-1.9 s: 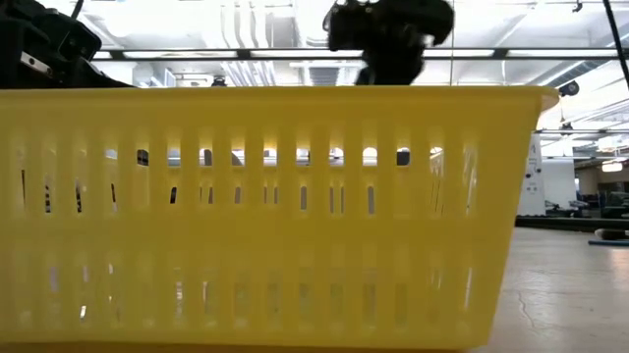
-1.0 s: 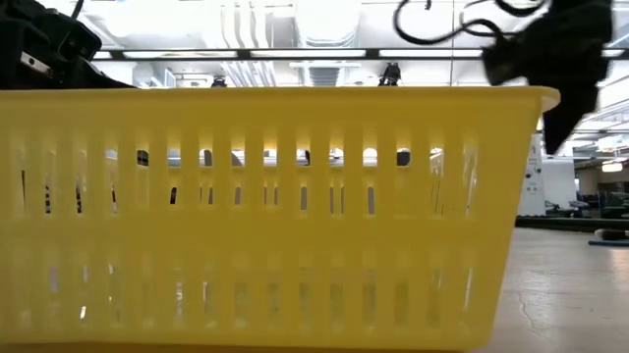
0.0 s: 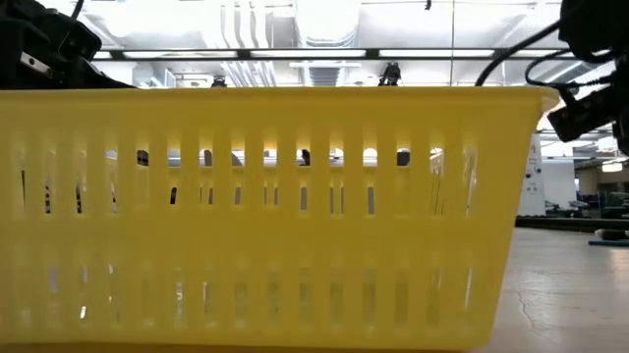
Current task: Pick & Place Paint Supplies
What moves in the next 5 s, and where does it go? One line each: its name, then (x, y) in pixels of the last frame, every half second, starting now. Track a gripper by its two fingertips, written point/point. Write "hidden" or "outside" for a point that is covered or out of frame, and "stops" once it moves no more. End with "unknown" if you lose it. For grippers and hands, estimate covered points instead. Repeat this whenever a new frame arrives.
thin blue paintbrush: (621, 244) (621, 244) (621, 244) (603, 218) (574, 174) (506, 105) (395, 94) (332, 124) hidden hidden hidden
right gripper: (627, 222)/(627, 224) (627, 230)/(627, 232) (627, 239)/(627, 241) (604, 215)/(605, 217) (561, 170)/(566, 172) (476, 90)/(482, 93) (368, 75)/(374, 78) (316, 114)/(323, 117) (316, 173)/(323, 175) (315, 200)/(323, 202) (310, 200)/(325, 203)

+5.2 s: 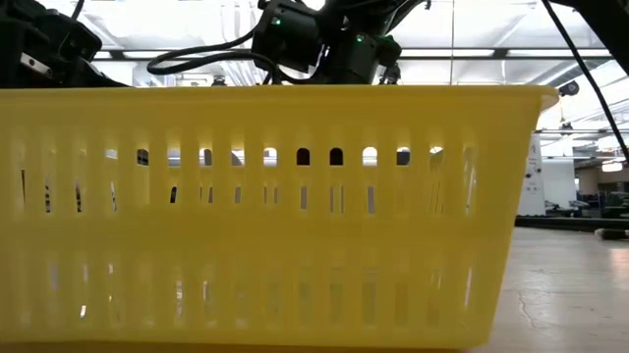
right gripper: (307, 198)/(326, 202) (304, 186)/(323, 189) (301, 173)/(319, 176) (378, 167)/(393, 169) (474, 162)/(485, 163) (571, 157)/(578, 158) (610, 183)/(614, 184) (627, 200)/(627, 198) (627, 216)/(627, 213) (627, 235)/(627, 233) (627, 233)/(627, 231)

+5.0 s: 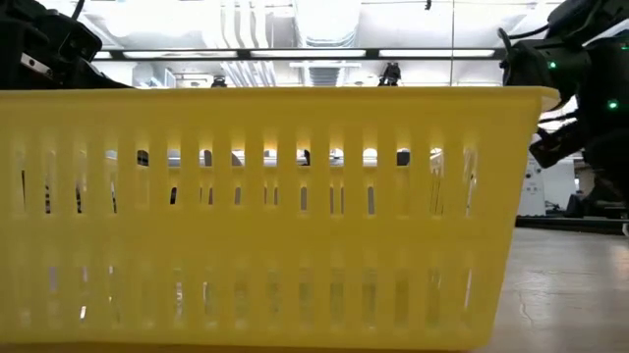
black and white painting tool: (627, 230) (627, 230) (627, 230) (627, 230) (627, 230) (627, 230) (617, 231) (573, 235) (515, 233) (525, 233) (527, 232)
right gripper: (627, 233)/(627, 231) (627, 224)/(627, 220) (627, 227)/(627, 221) (627, 230)/(627, 223) (627, 232)/(627, 224) (627, 234)/(627, 227) (622, 238)/(623, 233) (585, 241)/(595, 241) (508, 234)/(520, 238) (481, 220)/(498, 223) (478, 178)/(495, 180)

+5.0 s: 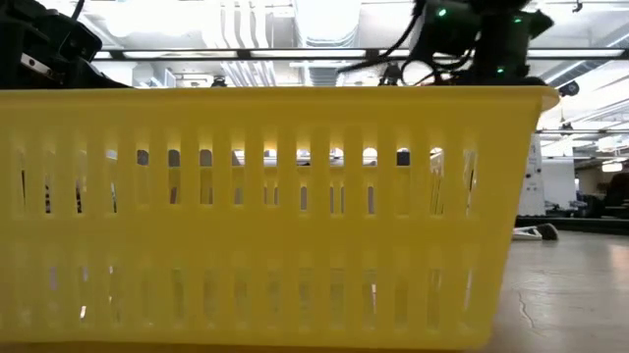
black and white painting tool: (527, 232) (527, 232) (527, 232) (527, 232) (530, 233) (537, 233) (540, 233) hidden hidden hidden hidden
right gripper: (478, 178)/(495, 180) (499, 182)/(517, 186) (488, 196)/(509, 200) (488, 217)/(509, 220) (490, 232)/(510, 233) (497, 238)/(513, 238) (502, 240)/(513, 240) (484, 219)/(494, 220) (453, 184)/(462, 185) (421, 148)/(430, 151) (360, 141)/(369, 144)

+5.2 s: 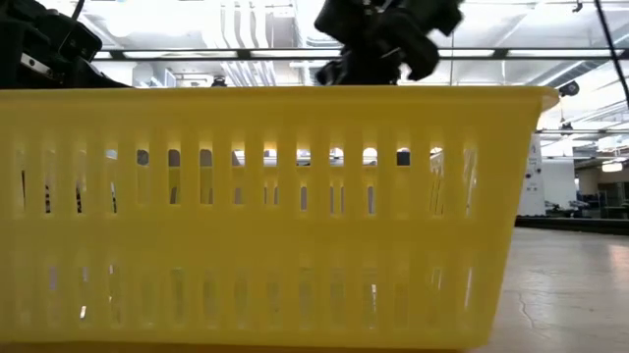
right gripper: (332, 141)/(341, 144) (285, 164)/(294, 167) (274, 207)/(283, 210) (274, 226)/(289, 230) (269, 224)/(293, 228) (255, 182)/(277, 187) (304, 163)/(322, 162) (340, 158)/(355, 156) (376, 143)/(387, 142) (414, 116)/(423, 118) (444, 95)/(450, 98)

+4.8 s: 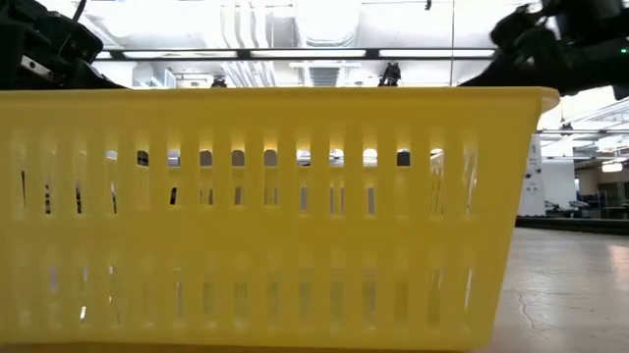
left gripper: (150, 102)/(158, 97) (150, 102)/(158, 97) (150, 102)/(158, 97) (150, 102)/(158, 97) (150, 102)/(158, 97) (146, 104)/(154, 100) (125, 116)/(135, 112) (104, 127)/(116, 125) (96, 172)/(109, 170) (97, 204)/(119, 202) (122, 222)/(150, 220)
right gripper: (434, 98)/(441, 102) (458, 89)/(463, 93) (471, 82)/(473, 86) (476, 79)/(478, 84) stops

